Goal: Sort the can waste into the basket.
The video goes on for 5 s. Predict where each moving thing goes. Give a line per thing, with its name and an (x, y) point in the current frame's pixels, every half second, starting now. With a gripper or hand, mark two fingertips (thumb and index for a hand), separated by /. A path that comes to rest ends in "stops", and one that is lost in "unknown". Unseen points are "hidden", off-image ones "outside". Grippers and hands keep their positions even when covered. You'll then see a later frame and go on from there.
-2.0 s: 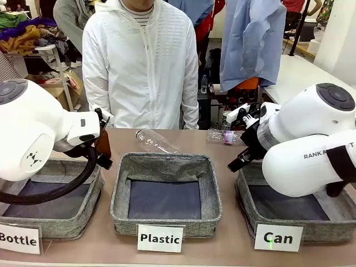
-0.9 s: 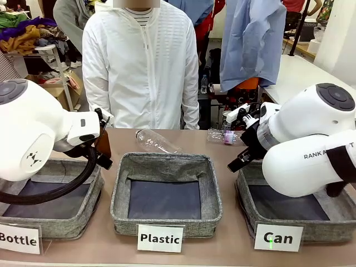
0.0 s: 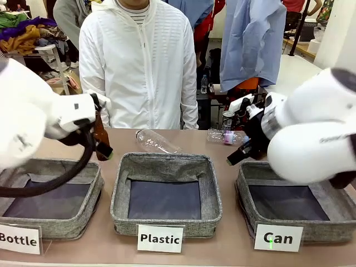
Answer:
brown glass bottle: (101, 139) (101, 139) (101, 139) (101, 139) (101, 139) (101, 139) (101, 139) (92, 126) (59, 111) (12, 162) (12, 196)
hand on the left: outside outside outside outside (105, 95)/(87, 104) (108, 119)/(85, 128) (111, 138)/(96, 141) (104, 130)/(90, 132) (75, 119)/(54, 117) (37, 170)/(7, 170) (34, 191)/(2, 189)
robot's left gripper: (116, 154)/(97, 144) (63, 122)/(48, 123) outside outside outside outside outside outside outside outside outside
robot's right gripper: (248, 147)/(229, 158) (287, 144)/(271, 137) outside outside outside outside/(355, 116) outside outside outside/(343, 124) (342, 131)/(326, 134) (328, 128)/(313, 133)

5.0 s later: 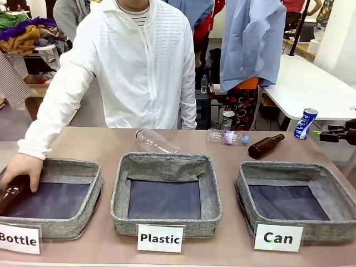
brown glass bottle: (12, 196) (21, 194) (24, 193) (28, 193) stops
blue drink can: (305, 123) (305, 123) (305, 123) (305, 123) (311, 118) (317, 111) (323, 111) (327, 135) (330, 156) (304, 199) (323, 210)
hand on the left: (34, 191)/(2, 189) (30, 186)/(0, 184) (76, 149)/(59, 150) (122, 111)/(118, 117) outside outside outside outside (149, 103)/(146, 108) (191, 102)/(189, 110) (222, 128)/(216, 135)
robot's right gripper: (328, 128)/(313, 133) (319, 126)/(305, 130) (314, 124)/(301, 127) (313, 120)/(299, 123) (308, 119)/(299, 120) (307, 116)/(300, 117) (312, 96)/(308, 98) (301, 125)/(302, 128) (303, 159)/(308, 166) (304, 153)/(311, 164) (304, 150)/(313, 165)

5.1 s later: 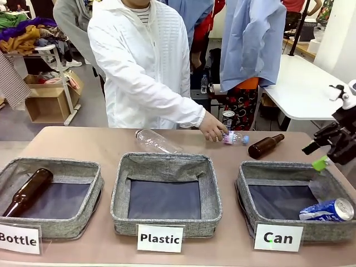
small water bottle with blue cap: (228, 137) (227, 137) (224, 132) (204, 115) (161, 145) (147, 180) (153, 201) stops
hand on the left: (228, 133)/(221, 140) (228, 134)/(232, 140) (221, 129)/(225, 140) (199, 111)/(201, 122) (162, 135)/(153, 153) (145, 163)/(134, 182) (140, 150)/(126, 161) (126, 95)/(122, 101) outside outside outside
robot's right gripper: (303, 149)/(311, 161) (300, 129)/(302, 115) (309, 115)/(316, 89) (306, 119)/(311, 94) (306, 119)/(311, 94) (296, 114)/(296, 99) (264, 114)/(259, 119) (264, 115)/(259, 119) (252, 119)/(247, 125) (240, 123)/(236, 131) (231, 121)/(228, 128)

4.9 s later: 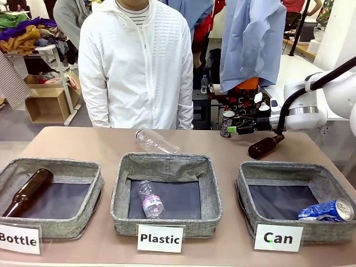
black drink can: (227, 124) (227, 124) (229, 119) (245, 115) (272, 123) (299, 132) (297, 154) (275, 185) (265, 197) stops
small water bottle with blue cap: (151, 201) (151, 201) (151, 201) (151, 201) (151, 201) (151, 201) (151, 201) (151, 201) (151, 201) (144, 203) (142, 203)
large clear plastic bottle: (159, 144) (159, 144) (159, 144) (159, 143) (162, 139) (164, 135) (172, 139) (183, 147) (191, 176) (176, 196) (171, 195)
hand on the left: outside outside (135, 117)/(132, 123) (148, 106)/(148, 111) (156, 113)/(155, 121) (164, 119)/(162, 131) (174, 125)/(171, 139) (185, 131)/(181, 145) (196, 159)/(189, 177) (191, 148)/(176, 164) (150, 95)/(150, 98)
robot's right gripper: (232, 122)/(229, 129) (226, 121)/(224, 125) (225, 120)/(224, 123) (240, 100)/(240, 102) (271, 101)/(274, 102) (294, 128)/(300, 129) (294, 135)/(310, 140) (295, 138)/(309, 143) (295, 135)/(309, 140) (275, 117)/(278, 106) (286, 116)/(295, 97)

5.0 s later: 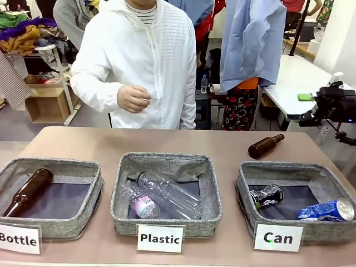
brown glass bottle: (265, 146) (265, 146) (265, 146) (265, 146) (265, 146) (265, 146) (259, 144) (225, 135) (173, 119) (147, 112) (125, 111)
hand on the left: (150, 95)/(150, 98) (133, 118)/(131, 124) outside outside outside outside outside (141, 111)/(144, 117) (144, 115)/(153, 131) (141, 108)/(146, 117) (130, 105)/(122, 116)
hand on the right: outside outside outside outside (227, 124)/(237, 125) (244, 142)/(269, 146) (244, 144)/(262, 150) (211, 131)/(224, 138) (163, 114)/(167, 121) (138, 110)/(146, 117) (160, 122)/(166, 127)
robot's right gripper: (286, 116)/(295, 97) (320, 146)/(334, 128) stops

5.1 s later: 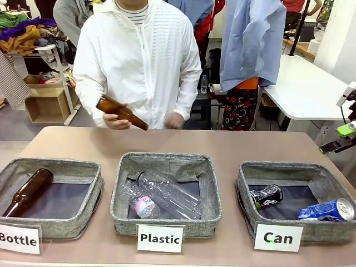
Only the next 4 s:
brown glass bottle: (121, 111) (52, 150) (51, 184) (56, 197) (63, 204) stops
hand on the left: (127, 105)/(117, 116) (66, 146)/(33, 155) (65, 184)/(31, 185) (72, 162)/(50, 166) (82, 125)/(75, 135) (114, 102)/(115, 110) outside outside outside
robot's left gripper: outside outside outside outside outside outside outside (39, 137)/(41, 163) (48, 136)/(49, 159)

